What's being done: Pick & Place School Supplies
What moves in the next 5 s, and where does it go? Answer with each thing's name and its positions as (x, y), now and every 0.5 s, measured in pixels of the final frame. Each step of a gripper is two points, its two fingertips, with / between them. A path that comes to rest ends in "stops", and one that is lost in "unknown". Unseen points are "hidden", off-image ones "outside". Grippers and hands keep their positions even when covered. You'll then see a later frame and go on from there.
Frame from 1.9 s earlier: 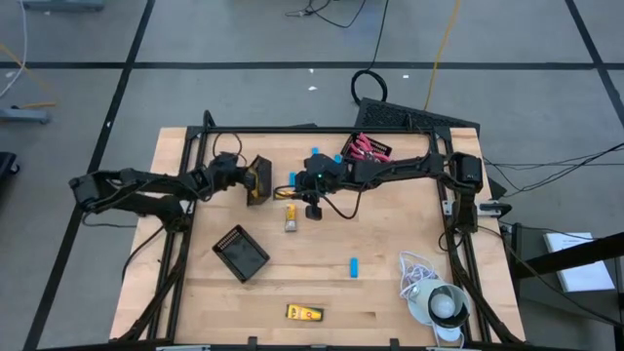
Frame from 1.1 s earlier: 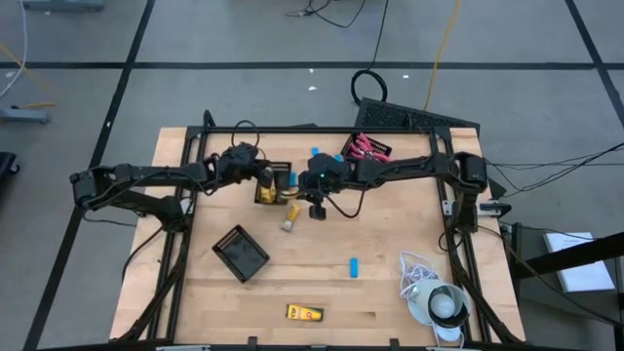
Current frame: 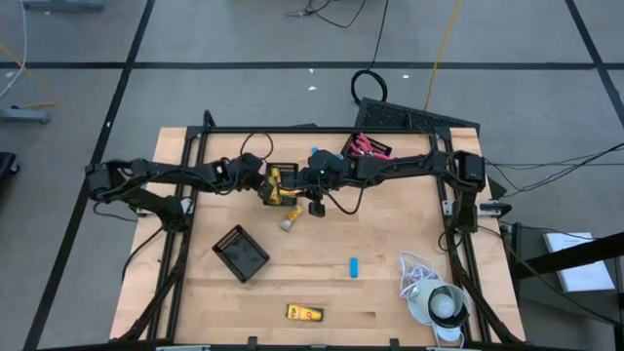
yellow glue tube: (290, 192) (289, 184) (289, 182) (291, 184) (290, 180) (289, 178) (287, 177) (287, 176) (286, 176) (285, 178) (282, 179)
robot's left gripper: (266, 177)/(266, 177) (271, 166)/(271, 166) (283, 174)/(283, 175) (280, 174)/(283, 181) (279, 174)/(282, 185) (289, 175)/(293, 186) (290, 173)/(293, 184) (292, 178)/(292, 180) (291, 177)/(292, 178) (285, 181)/(286, 182) (282, 177)/(283, 178)
robot's right gripper: (296, 194)/(296, 192) (297, 190)/(297, 189) (295, 183)/(295, 181) (297, 185)/(297, 184) (296, 181)/(296, 180) (293, 181)/(293, 180) (293, 180)/(293, 179) (292, 180)/(292, 179) (292, 181)/(293, 180) (293, 184)/(294, 177) (296, 183)/(296, 176)

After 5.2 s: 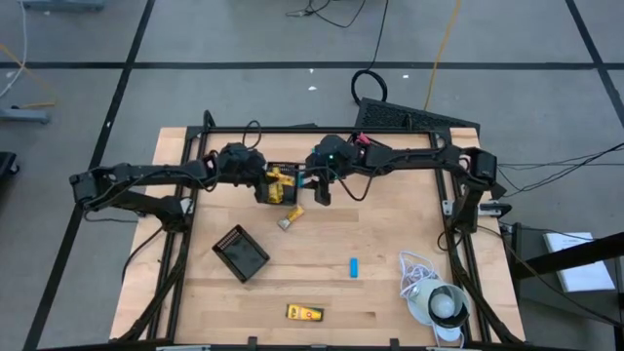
black plastic basket: (281, 184) (281, 184) (281, 184) (281, 184) (281, 184) (271, 182) (267, 180) stops
yellow glue tube: (281, 178) (280, 183) (280, 188) (280, 192) (280, 194) (270, 191) (265, 190) (264, 189) hidden hidden hidden
yellow glue tube: (276, 185) (276, 185) (276, 184) (276, 184) (276, 184) (266, 182) (263, 180) stops
robot's left gripper: (278, 177)/(278, 179) (279, 188)/(280, 189) (281, 181)/(283, 186) (279, 168)/(283, 176) (278, 160)/(282, 168) (280, 164)/(283, 173) (281, 170)/(283, 179) (281, 192)/(284, 201) (291, 205)/(294, 214) (292, 205)/(299, 218) (290, 209)/(297, 221)
robot's right gripper: (300, 185)/(300, 177) (303, 202)/(303, 194) (303, 205)/(302, 197) (304, 203)/(304, 196) (307, 198)/(307, 198) (288, 195)/(288, 195) (292, 196)/(292, 196) (309, 217)/(309, 217) (342, 222)/(341, 216) (346, 233)/(342, 217) (348, 232)/(344, 218)

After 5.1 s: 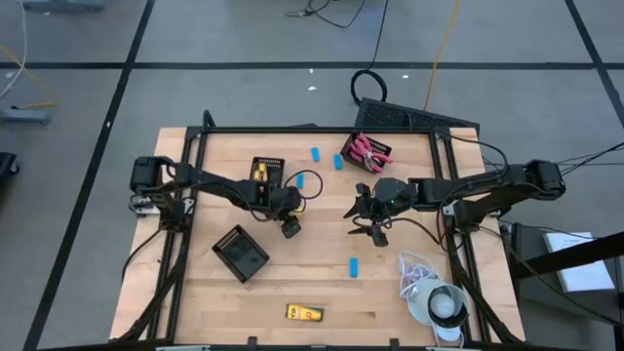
yellow glue tube: (292, 217) (293, 217) hidden hidden hidden (270, 176) stops
robot's left gripper: (290, 210)/(297, 222) (296, 217)/(297, 219) (296, 206)/(297, 208) (277, 169)/(278, 171) (268, 168)/(270, 169) (270, 168)/(275, 173) (272, 161)/(280, 170) (278, 237)/(277, 252) (292, 274)/(290, 289) (302, 295)/(298, 315) (304, 307)/(300, 327)
robot's right gripper: (348, 232)/(344, 218) (348, 232)/(344, 218) (348, 232)/(344, 219) (349, 234)/(345, 220) (349, 235)/(345, 222) (349, 235)/(345, 222) (349, 235)/(345, 222) (349, 235)/(345, 222) (351, 242)/(347, 229) (354, 247)/(350, 233) (355, 236)/(352, 222)

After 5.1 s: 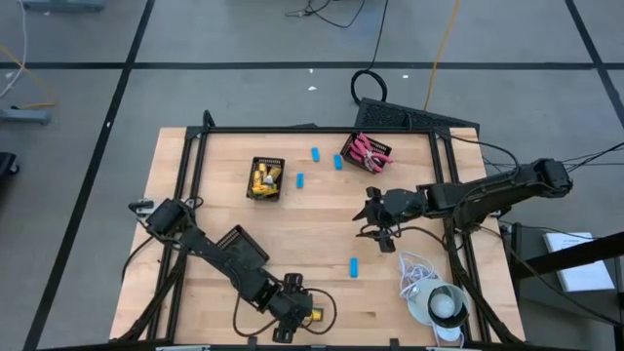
yellow glue tube: (304, 313) (304, 313) (305, 312) (308, 309) hidden hidden (277, 166) (269, 167) (269, 172) stops
robot's left gripper: (305, 304)/(302, 324) (305, 305)/(302, 325) (305, 304)/(303, 317) (306, 306)/(305, 310) (307, 280)/(307, 282) (297, 227)/(298, 228) (281, 173)/(281, 174) (264, 168)/(265, 169) (269, 174)/(270, 175) (270, 170)/(275, 177) (268, 154)/(274, 162)

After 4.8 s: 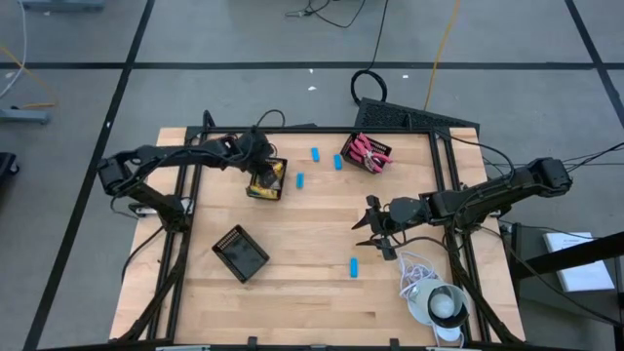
robot's left gripper: (269, 164)/(275, 172) (270, 150)/(274, 161) (272, 187)/(274, 200) stops
robot's right gripper: (356, 244)/(352, 230) (348, 243)/(345, 228) (323, 238)/(320, 224) (317, 173)/(321, 163) (317, 168)/(323, 158) (328, 159)/(335, 152) (325, 170)/(331, 161) (320, 177)/(326, 168) (326, 178)/(332, 168) (328, 168)/(334, 160) (338, 164)/(344, 155)

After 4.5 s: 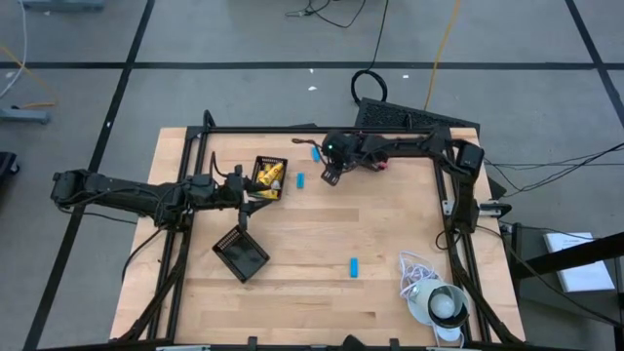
robot's right gripper: (328, 168)/(334, 160) (338, 164)/(344, 155) (330, 167)/(337, 159) (332, 170)/(338, 162) (332, 165)/(339, 157) (333, 165)/(340, 157) (331, 168)/(338, 160) (334, 170)/(336, 166) (328, 185)/(328, 185) (324, 176)/(326, 170) (331, 167)/(338, 155)

